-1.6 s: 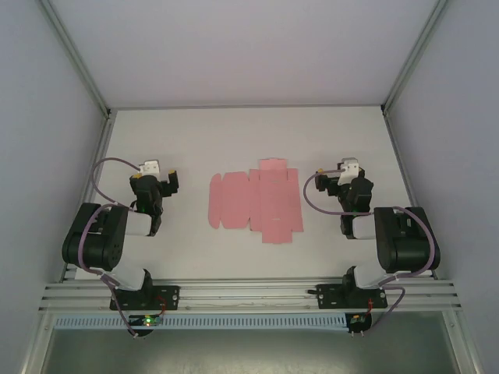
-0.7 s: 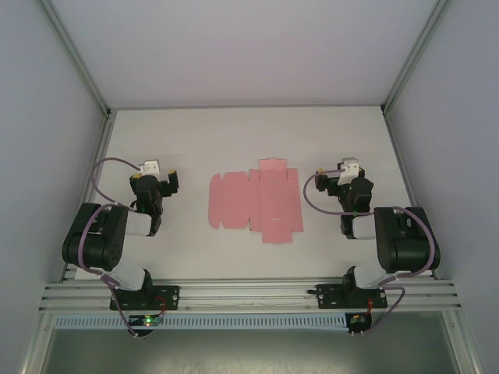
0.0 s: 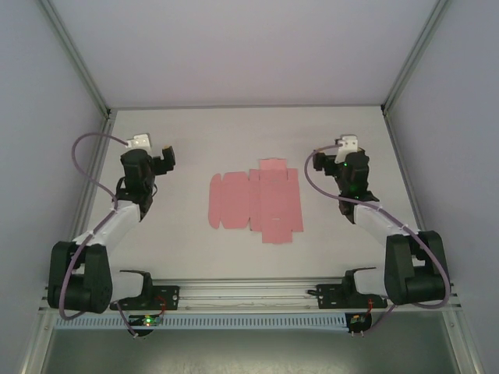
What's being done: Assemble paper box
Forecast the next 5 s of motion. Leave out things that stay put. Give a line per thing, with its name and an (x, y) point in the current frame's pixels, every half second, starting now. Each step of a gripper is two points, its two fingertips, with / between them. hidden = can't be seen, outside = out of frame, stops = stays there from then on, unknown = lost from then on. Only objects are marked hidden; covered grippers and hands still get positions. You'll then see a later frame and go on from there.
pink paper box: (259, 200) (259, 200) (259, 200) (259, 200) (261, 198) (265, 193) (266, 193) (267, 194) (263, 192) (262, 185) (260, 181)
robot's left gripper: (138, 152)/(166, 147) (177, 177)/(202, 172) (203, 197)/(225, 190) (210, 197)/(230, 189) (211, 200)/(232, 191) (222, 196)/(237, 186) (237, 182)/(244, 178) (226, 185)/(240, 181) (234, 186)/(234, 186) (235, 178)/(235, 178) (233, 178)/(233, 178)
robot's right gripper: (320, 147)/(348, 146) (283, 165)/(310, 164) (271, 180)/(288, 180) (276, 189)/(288, 189) (276, 186)/(287, 187) (277, 184)/(287, 186) (276, 183)/(286, 185) (274, 183)/(284, 184) (274, 185)/(285, 187) (291, 168)/(310, 168) (289, 181)/(301, 182)

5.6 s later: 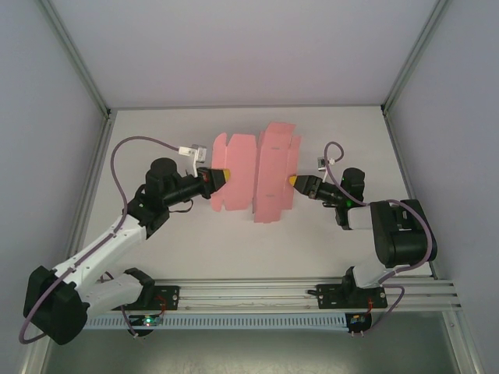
pink paper box: (257, 172) (254, 171) (250, 171) (245, 173) (238, 180) (238, 197) (249, 216) (247, 215) (244, 210) (243, 214) (236, 211)
robot's left gripper: (229, 172)/(229, 172) (223, 173)/(223, 173) (215, 173)/(216, 173) (214, 176)/(214, 176) (167, 201)/(193, 193) (164, 194)/(191, 186) (169, 185)/(196, 177) (184, 183)/(210, 179) (198, 181)/(222, 181) (206, 179)/(230, 180) (206, 178)/(232, 171)
robot's right gripper: (289, 179)/(292, 179) (283, 183)/(285, 183) (285, 186)/(287, 184) (282, 189)/(282, 189) (280, 197)/(280, 197) (272, 184)/(272, 184) (272, 187)/(272, 187) (270, 185)/(270, 184) (269, 183)/(269, 183) (268, 189)/(268, 188) (261, 195)/(261, 195)

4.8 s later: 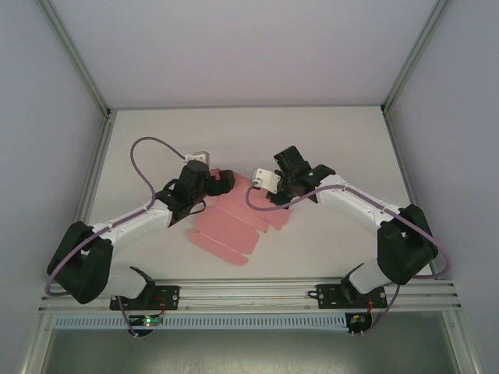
pink paper box: (239, 213) (232, 207) (232, 207) (233, 207) (233, 205) (233, 204) (234, 205) (241, 210) (245, 212) (249, 211) (245, 203)
robot's left gripper: (206, 178)/(230, 174) (207, 175)/(233, 166) (195, 179)/(222, 176) (194, 187)/(211, 186) (201, 182)/(208, 181) (205, 184)/(205, 184) (208, 186)/(208, 186) (224, 194)/(224, 194) (235, 203)/(236, 203) (236, 199)/(236, 199) (216, 186)/(238, 195)
robot's right gripper: (265, 192)/(265, 192) (260, 194)/(260, 194) (268, 183)/(268, 183) (269, 186)/(269, 186) (270, 188)/(270, 188) (270, 189)/(270, 188) (270, 185)/(270, 185) (268, 191)/(268, 191) (273, 191)/(273, 191) (274, 188)/(274, 187) (271, 184)/(271, 184)

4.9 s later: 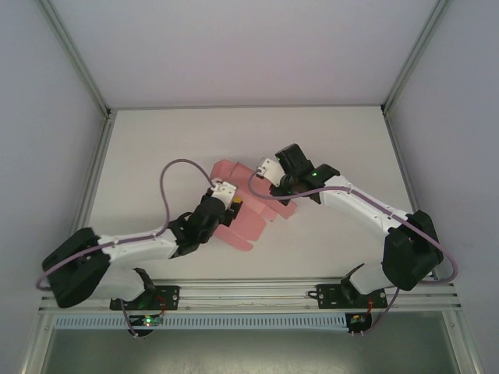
pink paper box: (245, 203) (245, 205) (247, 206) (248, 205) (250, 204) (250, 206) (249, 208) (249, 209) (251, 210) stops
robot's left gripper: (223, 190)/(238, 197) (169, 175)/(196, 174) (177, 181)/(198, 173) (180, 181)/(201, 173) (181, 182)/(201, 174) (181, 182)/(202, 174) (194, 191)/(211, 185) (186, 187)/(205, 183) (198, 185)/(214, 183) (214, 192)/(228, 194) (214, 195)/(228, 198)

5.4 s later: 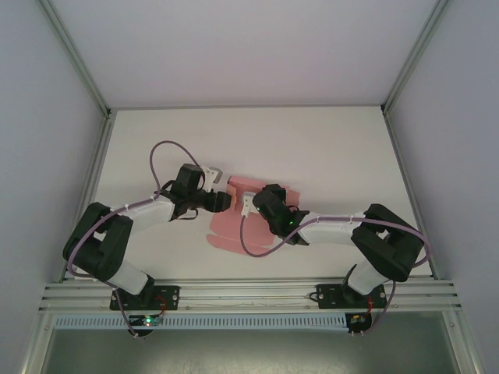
robot's left gripper: (219, 195)/(231, 199) (224, 195)/(236, 200) (221, 199)/(231, 204) (214, 194)/(229, 201) (197, 192)/(210, 193) (224, 198)/(230, 200) (226, 196)/(234, 200) (228, 195)/(235, 198) (231, 192)/(233, 193) (231, 185)/(233, 185) (228, 184)/(229, 184)

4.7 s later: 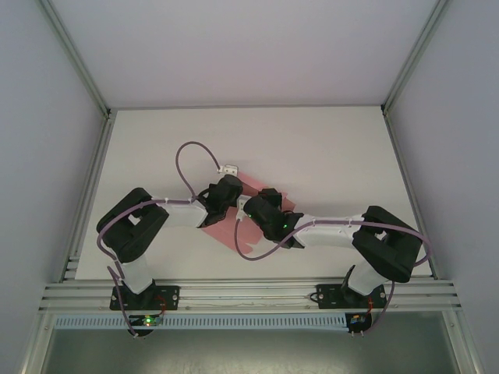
pink paper box: (246, 212) (246, 210) (247, 213) (245, 211) (242, 210) (240, 209) (242, 209) (246, 207) (254, 205) (254, 201) (253, 198)
robot's left gripper: (229, 184)/(231, 184) (228, 184)/(229, 184) (228, 187)/(229, 187) (220, 180)/(221, 180) (214, 183)/(215, 183) (216, 188)/(217, 188) (218, 188)/(219, 188) (221, 187)/(222, 187) (231, 186)/(231, 186) (230, 184)/(231, 184) (225, 179)/(226, 179)
robot's right gripper: (265, 192)/(265, 192) (265, 190)/(265, 190) (265, 190)/(265, 186) (263, 184)/(278, 158) (288, 165)/(320, 150) (275, 169)/(302, 157) (267, 181)/(290, 166) (261, 184)/(283, 170) (262, 173)/(287, 166) (273, 170)/(298, 166) (287, 187)/(309, 187)

